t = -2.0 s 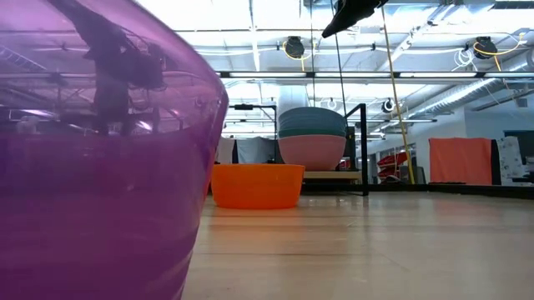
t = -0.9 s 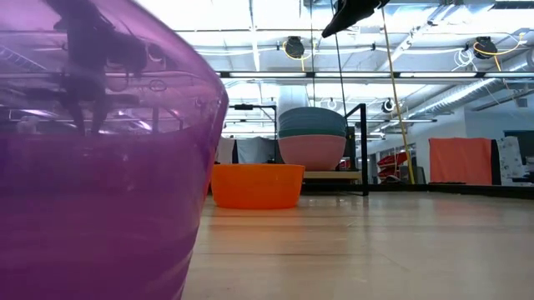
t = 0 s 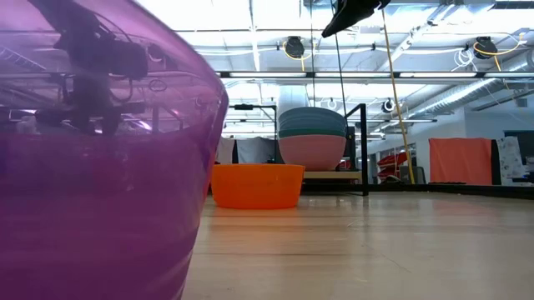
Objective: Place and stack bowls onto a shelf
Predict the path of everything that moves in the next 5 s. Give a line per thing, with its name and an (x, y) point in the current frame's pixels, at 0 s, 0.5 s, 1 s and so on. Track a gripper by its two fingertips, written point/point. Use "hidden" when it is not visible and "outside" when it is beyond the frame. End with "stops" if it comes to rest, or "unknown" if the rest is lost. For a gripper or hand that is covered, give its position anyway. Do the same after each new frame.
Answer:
robot's left gripper: (99, 157)/(107, 156) (98, 157)/(106, 156) (98, 157)/(106, 156) (95, 158)/(103, 157) (102, 166)/(110, 165) (106, 155)/(113, 153) (113, 164)/(120, 162) (122, 161)/(128, 159) (117, 162)/(124, 160) (117, 174)/(124, 173) (121, 173)/(122, 173)

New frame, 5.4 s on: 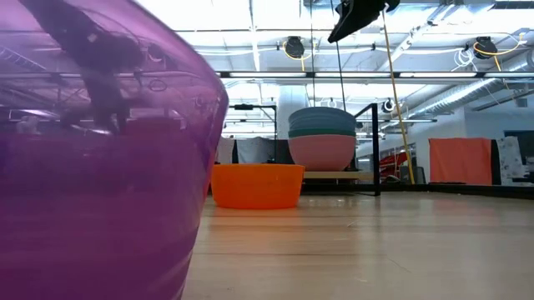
red bowl: (139, 147) (153, 81) (182, 36) (240, 11) (298, 27) (313, 69) (317, 97) (320, 120) (320, 116) (319, 122) (319, 122)
robot's left gripper: (126, 143)/(127, 143) (127, 92)/(127, 92) (156, 46)/(156, 46) (232, 13)/(232, 12) (274, 42)/(275, 42) (288, 82)/(288, 81) (291, 108)/(291, 107) (292, 107)/(297, 104) (294, 100)/(299, 96) (294, 89)/(298, 85) (277, 73)/(282, 69)
robot's right gripper: (335, 37)/(331, 39) (335, 37)/(331, 40) (346, 39)/(344, 39) (361, 23)/(361, 23) (374, 8)/(374, 8) (375, 8)/(375, 8) (375, 8)/(375, 8) (375, 8)/(375, 8) (376, 8)/(376, 8) (375, 8)/(375, 8) (350, 18)/(349, 19)

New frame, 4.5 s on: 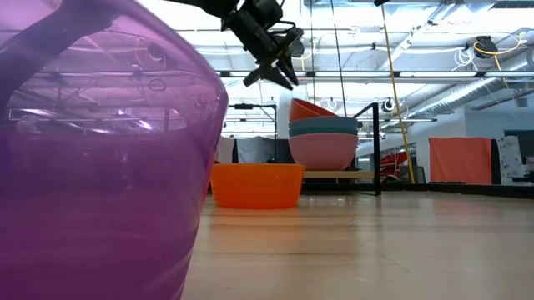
robot's left gripper: (294, 89)/(298, 85) (277, 73)/(282, 69) (218, 31)/(223, 28) (188, 19)/(193, 17) (186, 20)/(191, 18) (186, 20)/(191, 18) (185, 20)/(191, 18) (189, 26)/(193, 23) (184, 54)/(185, 51) (209, 87)/(210, 83) (215, 118)/(215, 114)
robot's right gripper: (375, 8)/(375, 8) (350, 18)/(349, 19) (302, 54)/(303, 54) (288, 86)/(290, 86) (288, 94)/(290, 94) (294, 106)/(295, 106) (297, 109)/(299, 110) (321, 59)/(321, 60) (375, 34)/(371, 37) (376, 27)/(372, 30) (376, 26)/(371, 30)

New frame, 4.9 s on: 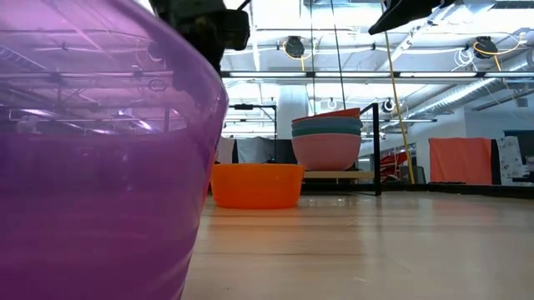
translucent orange bowl: (257, 186) (257, 186) (257, 186) (278, 185) (278, 185) (278, 185) (278, 185) (278, 185) (268, 162) (255, 134) (245, 142)
robot's left gripper: (220, 116)/(221, 111) (222, 121)/(216, 119) (213, 165)/(204, 166) (215, 149)/(207, 151) (245, 126)/(237, 129) (245, 147)/(237, 149) (250, 149)/(241, 151) (253, 183)/(244, 186) (259, 139)/(259, 139) (255, 125)/(255, 125) (247, 143)/(247, 143)

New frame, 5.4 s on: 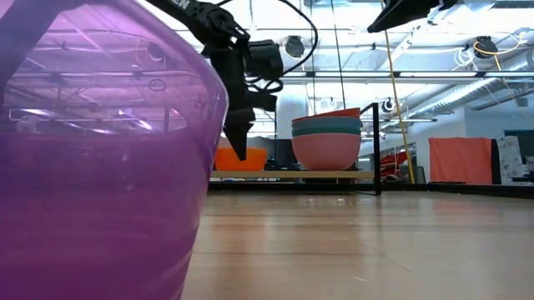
translucent purple bowl: (102, 152) (102, 152) (102, 152) (102, 152) (102, 152) (102, 152) (106, 154) (117, 131) (169, 104) (233, 120) (242, 123)
robot's left gripper: (243, 160)/(243, 161) (247, 145)/(247, 146) (193, 121)/(194, 118) (170, 89)/(171, 82) (99, 83)/(96, 70) (78, 111)/(72, 88) (68, 173)/(62, 158) (116, 184)/(116, 184) (180, 135)/(180, 135) (236, 114)/(236, 114) (237, 120)/(237, 120)

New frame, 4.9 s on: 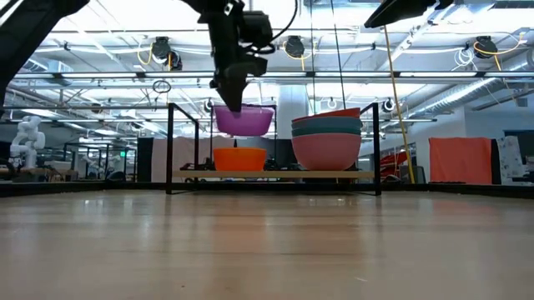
translucent purple bowl: (243, 121) (237, 134) (232, 147) (230, 155) stops
robot's left gripper: (238, 118)/(238, 118) (233, 123)/(233, 123) (226, 143)/(227, 143) (231, 144)/(232, 144) (207, 101)/(207, 101) (161, 56)/(164, 55) outside outside outside outside outside
robot's right gripper: (371, 21)/(366, 23) (371, 21)/(366, 23) (371, 22)/(366, 23) (370, 24)/(366, 25) (370, 30)/(367, 31) (370, 25)/(366, 26) (365, 11)/(361, 12) outside outside outside outside

